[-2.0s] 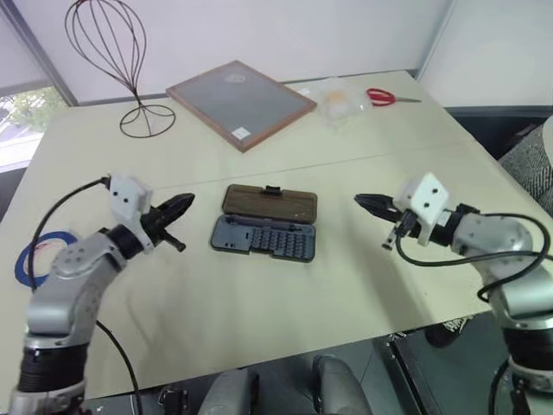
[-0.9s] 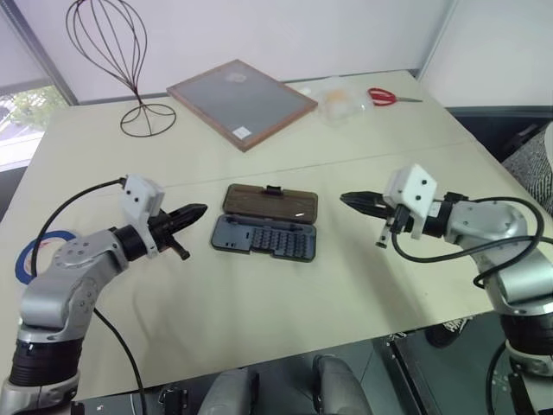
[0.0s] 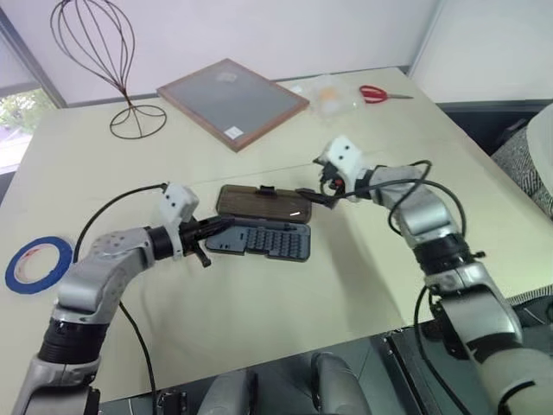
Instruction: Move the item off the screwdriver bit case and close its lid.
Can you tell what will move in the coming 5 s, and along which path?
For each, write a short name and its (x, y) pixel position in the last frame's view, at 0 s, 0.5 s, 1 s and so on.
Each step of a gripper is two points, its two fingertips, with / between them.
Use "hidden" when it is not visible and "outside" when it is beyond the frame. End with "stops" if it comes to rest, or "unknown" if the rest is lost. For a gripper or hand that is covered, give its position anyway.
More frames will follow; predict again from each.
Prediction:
screwdriver bit case with brown lid: (260, 223) (257, 223) (256, 223) (255, 223) (256, 224) (256, 225) (251, 227) (249, 224) (251, 237) (258, 253) (263, 260)
left gripper: (233, 218)/(234, 221) (232, 219)/(233, 222) (217, 190)/(218, 194) (210, 179)/(212, 182) (209, 179)/(211, 183) stops
right gripper: (296, 191)/(313, 161) (280, 191)/(296, 162) (288, 198)/(302, 172) (292, 202)/(304, 179) (295, 203)/(302, 184) (299, 200)/(302, 189) (286, 201)/(295, 195) (290, 200)/(296, 194) (289, 214)/(291, 206) (293, 225)/(294, 217) (296, 231)/(297, 220)

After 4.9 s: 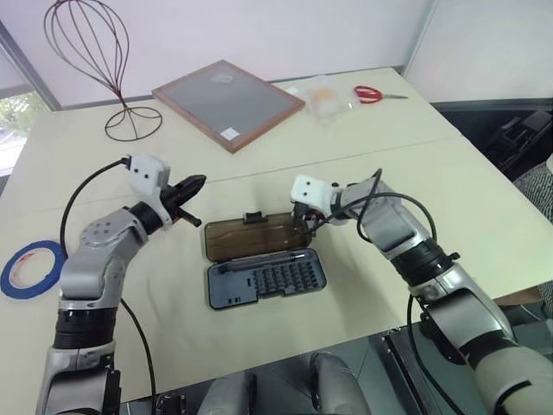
screwdriver bit case with brown lid: (263, 260) (263, 260) (263, 260) (263, 260) (263, 260) (263, 260) (262, 260) (260, 260) (257, 260) (255, 252) (251, 249)
left gripper: (205, 175)/(206, 178) (214, 185)/(216, 189) (223, 196)/(225, 199) (235, 248)/(235, 251) (239, 275)/(240, 279) (240, 277)/(241, 280) (239, 276)/(240, 279) (236, 275)/(237, 278) (231, 271)/(232, 275) (219, 228)/(220, 232) (191, 171)/(193, 175)
right gripper: (296, 231)/(296, 222) (293, 229)/(297, 212) (291, 227)/(299, 203) (284, 214)/(297, 183) (278, 205)/(290, 173) (270, 223)/(273, 191) (270, 227)/(271, 201) (271, 224)/(273, 209) (270, 222)/(272, 215) (272, 221)/(271, 209) (272, 213)/(264, 202)

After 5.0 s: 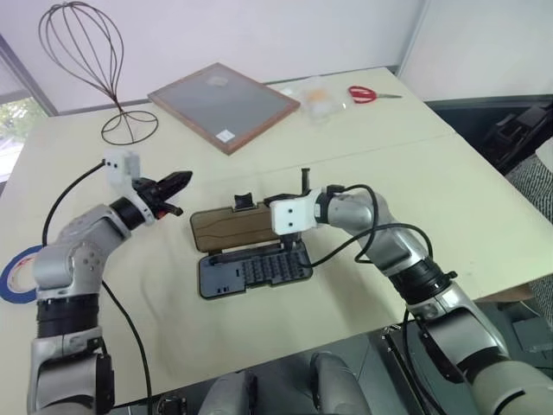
screwdriver bit case with brown lid: (251, 249) (251, 246) (251, 247) (252, 250) (256, 259) (260, 265) stops
left gripper: (191, 171)/(193, 175) (202, 201)/(203, 205) (211, 210)/(211, 213) (218, 211)/(218, 215) (224, 229)/(224, 233) (239, 260)/(239, 264) (243, 266)/(243, 270) (248, 232)/(248, 236) (257, 227)/(257, 231) (267, 232)/(267, 235) (267, 233)/(267, 236)
right gripper: (272, 213)/(264, 202) (271, 211)/(264, 199) (283, 209)/(281, 187) (303, 205)/(310, 167) (319, 201)/(331, 157) (315, 206)/(330, 165) (297, 237)/(307, 200) (281, 259)/(284, 245) (271, 273)/(272, 266) (262, 285)/(263, 280) (261, 289)/(262, 284)

